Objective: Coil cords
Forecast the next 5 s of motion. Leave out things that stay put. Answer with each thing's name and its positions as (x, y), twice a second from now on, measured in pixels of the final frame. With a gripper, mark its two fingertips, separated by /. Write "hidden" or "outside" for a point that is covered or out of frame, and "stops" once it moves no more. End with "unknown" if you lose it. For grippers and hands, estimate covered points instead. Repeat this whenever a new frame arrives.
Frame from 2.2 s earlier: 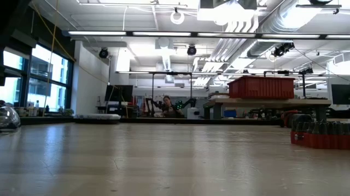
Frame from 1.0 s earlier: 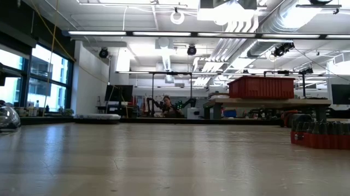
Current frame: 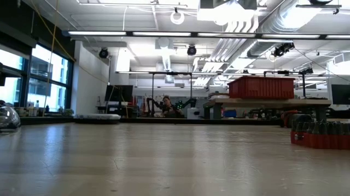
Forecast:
spool of black cord: hidden hidden (155, 111) (157, 115) (152, 120) (147, 125) stops
left gripper: outside outside (154, 103)/(147, 115) (160, 100)/(151, 115) (154, 89)/(144, 105) (136, 80)/(128, 91) (120, 65)/(116, 72) (110, 62)/(108, 65) (107, 75)/(106, 77) (92, 106)/(90, 109) (89, 86)/(87, 89)
right gripper: outside outside (259, 75)/(254, 68) (266, 80)/(261, 74) (273, 81)/(269, 73) (271, 73)/(268, 66) (259, 54)/(257, 49) (255, 54)/(254, 50) (263, 82)/(262, 78) (272, 109)/(271, 106) (278, 101)/(277, 99)

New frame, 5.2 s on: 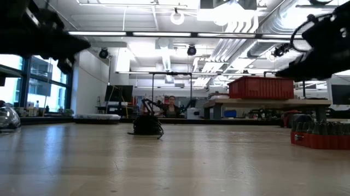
right gripper: (276, 76)/(275, 73) (276, 51)/(276, 48) (277, 45)/(276, 42) stops

